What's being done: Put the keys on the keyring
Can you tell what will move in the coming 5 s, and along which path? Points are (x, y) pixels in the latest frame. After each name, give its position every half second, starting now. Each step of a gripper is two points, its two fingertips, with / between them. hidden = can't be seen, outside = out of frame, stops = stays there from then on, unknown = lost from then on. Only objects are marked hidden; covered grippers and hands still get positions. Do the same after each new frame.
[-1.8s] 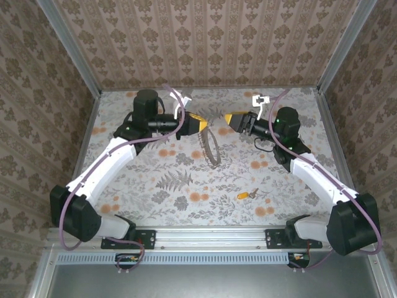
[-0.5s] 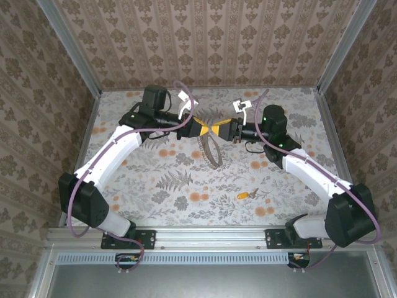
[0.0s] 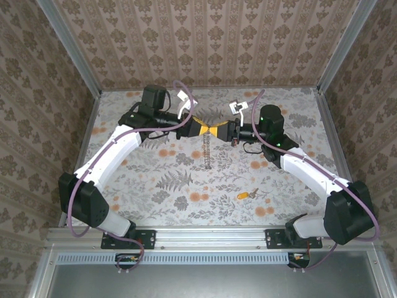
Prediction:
metal plate with keyrings: (207, 148) (209, 151) (209, 150) (209, 140) (208, 129) (209, 128) (208, 129) (207, 129) (208, 133) (209, 137) (212, 142)
robot's left gripper: (207, 129)/(207, 130) (207, 129)/(207, 129) (206, 126)/(207, 128) (190, 114)/(197, 121) (202, 113)/(206, 117) (204, 105)/(207, 109) (206, 104)/(208, 107) (208, 108)/(209, 110) (208, 109)/(208, 109) (210, 115)/(210, 115) (213, 123)/(213, 123)
robot's right gripper: (210, 130)/(210, 129) (209, 130)/(209, 130) (209, 129)/(209, 129) (212, 120)/(212, 119) (214, 106)/(214, 106) (213, 105)/(213, 105) (211, 106)/(212, 106) (211, 106)/(212, 106) (211, 106)/(211, 106) (233, 104)/(238, 102) (225, 120)/(227, 117)

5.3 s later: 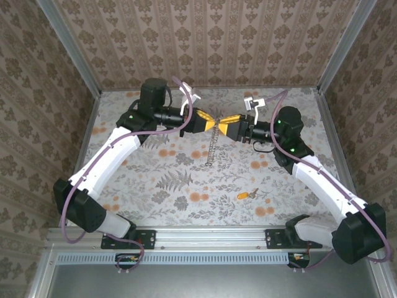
metal plate with keyrings: (213, 143) (215, 142) (214, 129) (215, 129) (214, 126) (213, 123) (212, 122) (211, 122) (211, 128) (212, 136) (213, 143)
robot's left gripper: (214, 124)/(214, 124) (214, 122)/(214, 122) (212, 110)/(212, 110) (214, 106)/(214, 106) (212, 105)/(212, 105) (211, 100)/(211, 100) (211, 100)/(211, 100) (211, 99)/(211, 99) (213, 107)/(213, 107) (211, 118)/(211, 118) (212, 125)/(212, 125)
robot's right gripper: (219, 125)/(221, 122) (221, 122)/(222, 119) (235, 113)/(237, 111) (233, 110)/(234, 109) (224, 106)/(224, 104) (218, 101)/(218, 99) (215, 101)/(215, 99) (222, 98)/(223, 96) (222, 99)/(222, 97) (224, 115)/(226, 113) (219, 118)/(221, 116)

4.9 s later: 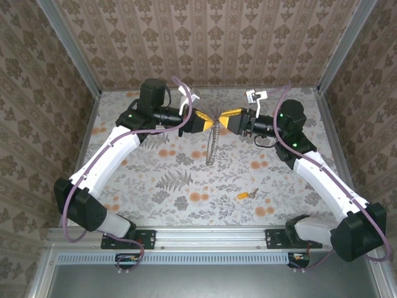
metal plate with keyrings: (213, 143) (213, 144) (213, 145) (213, 143) (212, 131) (215, 127) (217, 125) (216, 126) (212, 125) stops
robot's left gripper: (212, 124)/(212, 124) (213, 125)/(213, 125) (213, 125)/(213, 125) (212, 124)/(212, 125) (197, 110)/(202, 117) (203, 106)/(206, 111) (218, 108)/(221, 111) (214, 106)/(219, 112) (201, 103)/(206, 108) (204, 101)/(208, 105) (205, 97)/(208, 101)
robot's right gripper: (220, 118)/(222, 115) (216, 120)/(217, 117) (214, 122)/(215, 120) (214, 121)/(214, 121) (219, 110)/(219, 110) (222, 100)/(222, 99) (221, 98)/(221, 98) (221, 98)/(221, 98) (218, 99)/(218, 99) stops

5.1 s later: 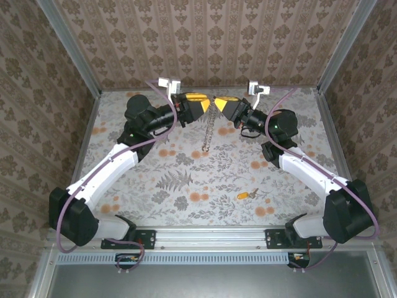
metal plate with keyrings: (210, 126) (208, 125) (211, 127) (212, 129) (212, 136) (209, 144) stops
robot's left gripper: (206, 98)/(209, 102) (208, 99)/(210, 102) (211, 102)/(211, 102) (211, 105)/(212, 105) (209, 117)/(209, 117) (209, 125)/(209, 125) (208, 128)/(208, 128) (207, 129)/(207, 129) (208, 127)/(208, 127) stops
robot's right gripper: (216, 100)/(216, 100) (215, 100)/(215, 100) (215, 100)/(215, 100) (214, 102)/(215, 101) (223, 110)/(228, 110) (223, 118)/(229, 118) (213, 120)/(219, 119) (207, 123)/(213, 120) (209, 121)/(214, 117) (215, 121)/(219, 117) (215, 123)/(217, 119)

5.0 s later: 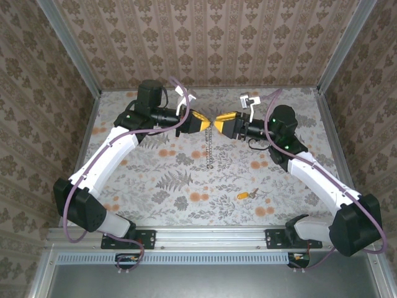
metal plate with keyrings: (208, 146) (208, 146) (209, 145) (211, 143) (212, 141) (212, 140) (210, 140) (220, 143) (210, 148) (208, 151) (214, 146)
robot's left gripper: (209, 124)/(209, 124) (209, 124)/(209, 124) (208, 121)/(209, 123) (199, 112)/(201, 118) (204, 113)/(206, 117) (212, 115)/(213, 118) (214, 117)/(214, 117) (214, 122)/(214, 122) (213, 126)/(213, 126) stops
robot's right gripper: (215, 123)/(217, 119) (211, 126)/(212, 123) (211, 125)/(211, 124) (218, 122)/(218, 122) (218, 119)/(218, 119) (216, 120)/(216, 119) (216, 119)/(216, 118) (231, 116)/(233, 111) (223, 123)/(224, 119) (216, 124)/(217, 122) (216, 127)/(217, 124)

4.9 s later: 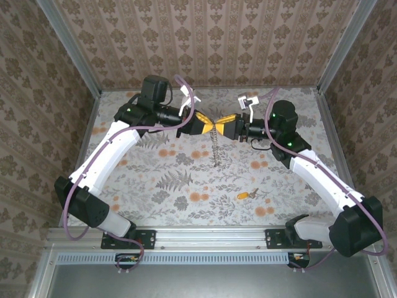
metal plate with keyrings: (214, 146) (212, 148) (213, 149) (211, 149) (210, 141) (217, 130) stops
robot's left gripper: (212, 127)/(212, 127) (212, 127)/(212, 127) (212, 127)/(212, 127) (211, 126)/(211, 126) (202, 114)/(204, 122) (208, 108)/(210, 111) (211, 104)/(213, 107) (208, 100)/(210, 104) (211, 101)/(212, 104) (215, 103)/(216, 106) (216, 104)/(216, 106)
robot's right gripper: (215, 126)/(216, 123) (219, 126)/(220, 123) (214, 127)/(215, 125) (213, 125)/(213, 125) (214, 119)/(214, 119) (219, 104)/(219, 104) stops

